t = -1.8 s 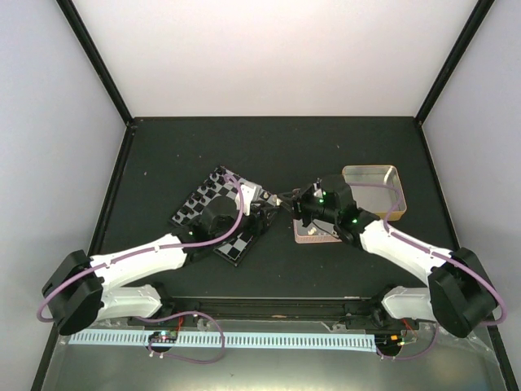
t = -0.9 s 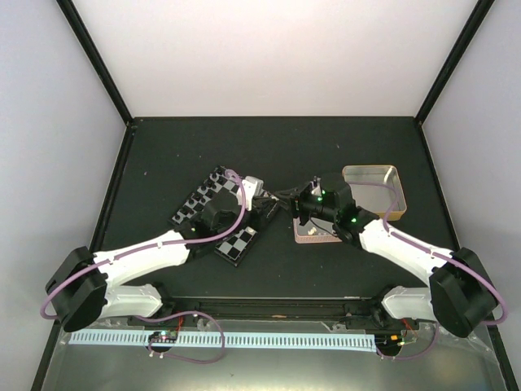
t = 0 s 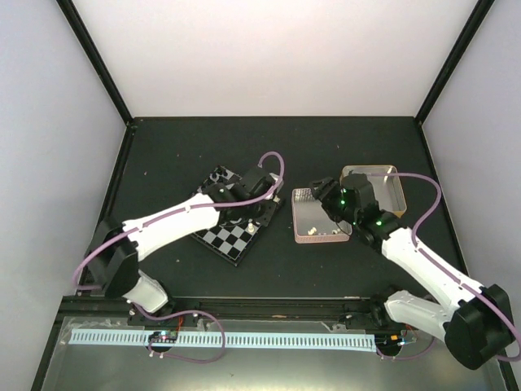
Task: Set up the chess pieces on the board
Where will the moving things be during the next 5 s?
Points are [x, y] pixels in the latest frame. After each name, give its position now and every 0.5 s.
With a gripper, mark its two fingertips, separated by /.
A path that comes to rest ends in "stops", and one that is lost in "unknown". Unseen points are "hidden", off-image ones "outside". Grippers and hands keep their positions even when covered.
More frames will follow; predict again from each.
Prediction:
robot's left gripper: [270, 209]/[271, 210] [271, 202]/[273, 204] [268, 203]/[270, 204] [265, 207]/[267, 208] [265, 206]/[269, 208] [266, 206]/[269, 207] [267, 199]/[275, 203] [237, 192]/[249, 196] [225, 193]/[241, 197] stops
robot's right gripper: [311, 184]/[321, 198] [327, 186]/[340, 198] [328, 187]/[343, 199] [328, 187]/[343, 199] [327, 188]/[341, 200] [326, 188]/[341, 200] [327, 190]/[338, 197] [327, 193]/[334, 194] [327, 195]/[338, 195] [328, 197]/[333, 197] [327, 202]/[337, 202]

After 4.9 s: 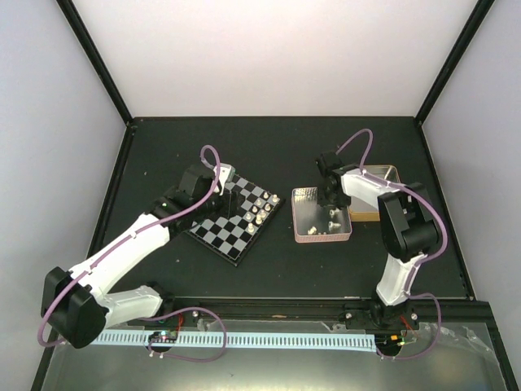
white chess piece: [334, 226] hidden hidden hidden hidden hidden hidden [282, 189] [271, 197] [269, 200] [266, 203]
white chess pawn: [333, 213] hidden [344, 231] stops
robot's left gripper: [228, 194]/[244, 198] [231, 195]/[246, 199] [232, 196]/[247, 200] [232, 196]/[247, 200] [232, 196]/[247, 200] [233, 197]/[247, 200] [234, 195]/[248, 199] [252, 186]/[262, 189] [265, 196]/[268, 198] stops
robot's right gripper: [326, 202]/[335, 202] [334, 213]/[344, 215] [333, 214]/[343, 216] [331, 211]/[341, 214] [333, 209]/[342, 212] [336, 210]/[340, 211] [322, 199]/[325, 199] [282, 194]/[283, 193] [270, 204]/[270, 202] [268, 206]/[268, 204] [266, 209]/[266, 207]

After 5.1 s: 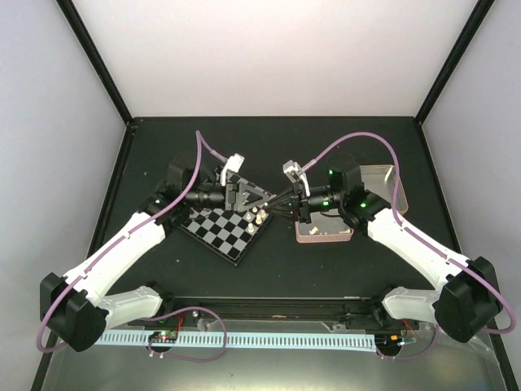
white chess piece: [265, 204] hidden hidden [237, 217] hidden hidden hidden hidden hidden hidden [231, 251]
robot's left gripper: [263, 198]/[268, 198] [265, 201]/[267, 200] [262, 199]/[263, 199] [234, 209]/[236, 210] [232, 241]/[234, 242] [232, 242]/[234, 243] [231, 243]/[235, 244] [230, 245]/[235, 246] [227, 247]/[236, 248] [226, 228]/[245, 232] [224, 209]/[245, 214]
robot's right gripper: [266, 210]/[266, 207] [263, 209]/[263, 206] [261, 213]/[262, 204] [280, 189]/[294, 186] [288, 191]/[305, 194] [289, 192]/[306, 195] [289, 192]/[306, 195] [289, 193]/[306, 196] [289, 192]/[305, 196] [297, 191]/[315, 193] [305, 194]/[325, 186]

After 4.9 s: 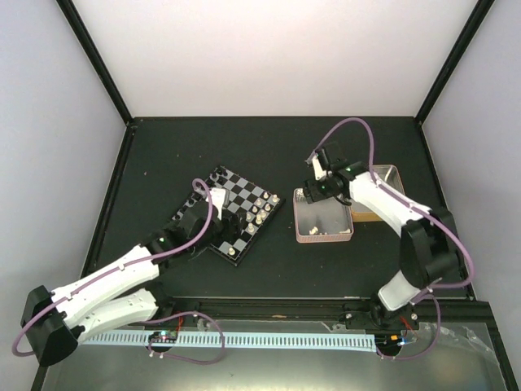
pink metal tray: [323, 215] [323, 215] [320, 218] [313, 225] [309, 228] [316, 226] stops
white chess piece: [313, 231] [313, 231] [309, 232] [299, 235] [290, 231] [300, 219] [309, 215] hidden hidden hidden hidden
white chess piece: [323, 234] [323, 234] [318, 236] [306, 242] [292, 240] [294, 226] [298, 221] stops
white chess pawn: [345, 231] [345, 231] [340, 236] [328, 248] [305, 253] [295, 241] [294, 236] stops
robot's right gripper: [305, 193]/[325, 187] [305, 197]/[323, 186] [307, 195]/[316, 188] [313, 198]/[318, 195] [324, 208]/[326, 208] [344, 220]/[345, 220] [350, 227]/[351, 227] [333, 205]/[345, 209] [306, 213]/[316, 213] [306, 216]/[314, 215] [309, 216]/[312, 215]

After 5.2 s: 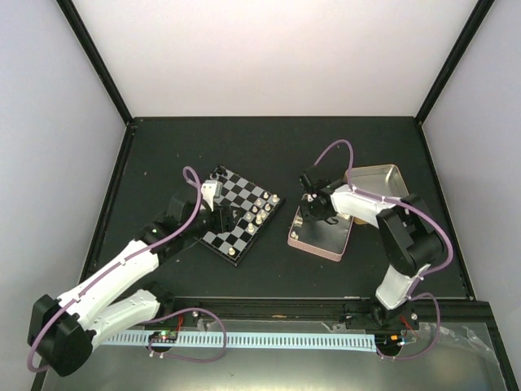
white chess piece: hidden [282, 197] [257, 205] [250, 216] [247, 229] [244, 241] hidden hidden hidden [240, 244] [240, 244]
robot's left gripper: [224, 209]/[242, 211] [231, 203]/[248, 206] [253, 206]/[260, 205] [254, 205]/[255, 205] [243, 212]/[244, 212] [242, 234]/[243, 234] [239, 241]/[241, 242] [236, 240]/[243, 242] [235, 223]/[249, 228] [230, 214]/[245, 218] [230, 213]/[244, 217]
robot's right gripper: [309, 215]/[313, 214] [282, 202]/[285, 200] [257, 212]/[259, 209] [254, 211]/[258, 208] [262, 210]/[279, 199] [276, 196]/[296, 190] [277, 197]/[297, 191] [277, 198]/[297, 192] [293, 202]/[310, 200] [299, 223]/[308, 225] [295, 221]/[301, 222]

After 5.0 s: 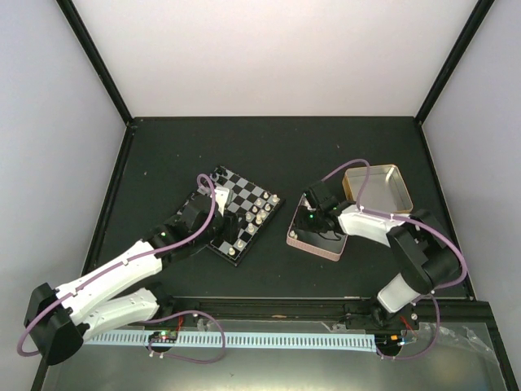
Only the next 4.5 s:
white chess piece: hidden hidden [296, 219] hidden hidden hidden hidden hidden hidden [272, 207]
robot's left gripper: [230, 213]/[244, 217] [230, 213]/[244, 217] [230, 213]/[244, 217] [229, 213]/[244, 216] [229, 213]/[244, 216] [228, 214]/[243, 217] [228, 214]/[243, 217] [229, 215]/[243, 218] [241, 199]/[256, 203] [259, 209]/[269, 208]
robot's right gripper: [295, 221]/[302, 222] [303, 219]/[305, 220] [298, 214]/[306, 216] [299, 218]/[302, 218] [305, 215]/[310, 216] [306, 217]/[315, 218] [309, 219]/[317, 220] [310, 221]/[313, 221] [287, 203]/[289, 203] [269, 212]/[270, 210]

